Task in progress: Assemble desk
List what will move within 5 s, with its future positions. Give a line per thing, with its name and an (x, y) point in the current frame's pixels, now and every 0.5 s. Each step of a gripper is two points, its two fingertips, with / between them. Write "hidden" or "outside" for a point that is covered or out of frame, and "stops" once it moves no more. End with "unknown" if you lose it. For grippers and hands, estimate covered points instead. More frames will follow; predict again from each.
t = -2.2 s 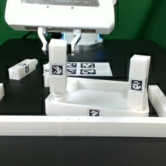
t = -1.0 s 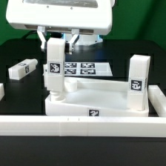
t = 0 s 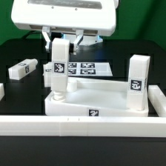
white desk leg: (60, 68) (60, 71) (59, 73) stops
gripper: (54, 52)/(68, 53) (54, 57)/(68, 59) (54, 58)/(68, 60) (45, 58)/(76, 61) (40, 45)/(74, 47) (50, 53)/(83, 52) (49, 55)/(81, 52) (49, 56)/(81, 52) (43, 59)/(77, 57) (42, 60)/(75, 59) (48, 61)/(69, 60)

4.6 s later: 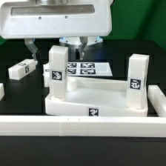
white desk leg: (58, 73) (58, 74) (58, 74) (60, 73) (66, 74) (69, 75) stops
white desk top: (97, 97) (98, 97) (99, 97) (102, 97) (108, 97) stops
white desk leg: (137, 82) (138, 82) (140, 81) (143, 81) (150, 78) stops
gripper: (42, 60)/(75, 59) (51, 60)/(66, 60) (51, 60)/(66, 60) (54, 60)/(66, 61) (63, 60)/(71, 63) (72, 61)/(74, 65) (73, 60)/(76, 66) (68, 59)/(83, 66) (59, 60)/(87, 64) (55, 63)/(88, 61) (60, 64)/(81, 62)

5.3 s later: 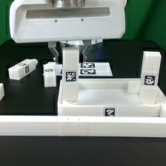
gripper: (63, 63)/(78, 63) (63, 63)/(77, 63) (63, 63)/(75, 65) (66, 62)/(74, 65) (62, 61)/(81, 67) (56, 63)/(86, 64) (53, 65)/(87, 63) (56, 67)/(82, 63) (62, 66)/(76, 64) (61, 66)/(76, 66) (59, 66)/(72, 67)

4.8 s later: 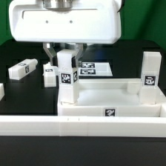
gripper: (59, 66)/(73, 67) (60, 65)/(71, 68) (56, 64)/(78, 69) (53, 66)/(84, 67) (55, 67)/(89, 66) (55, 69)/(87, 65) (64, 68)/(78, 66) (62, 67)/(77, 66) (60, 67)/(75, 68) (61, 66)/(71, 69) (59, 65)/(77, 69)

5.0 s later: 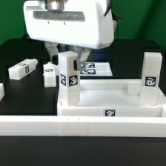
gripper: (59, 65)/(77, 69) (54, 66)/(84, 68) (55, 68)/(89, 66) (54, 69)/(87, 65) (63, 68)/(78, 66) (60, 67)/(75, 66) (61, 67)/(75, 68) (63, 67)/(73, 70) (60, 66)/(78, 71) (56, 68)/(86, 70) (53, 69)/(87, 68)

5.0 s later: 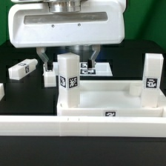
gripper: (53, 69)/(87, 68) (51, 72)/(84, 67) (60, 71)/(75, 69) (60, 70)/(75, 69) (61, 69)/(74, 70) (62, 69)/(75, 71) (55, 68)/(83, 71) (52, 69)/(86, 68) (52, 71)/(85, 67) (55, 71)/(81, 67) (61, 70)/(75, 68)

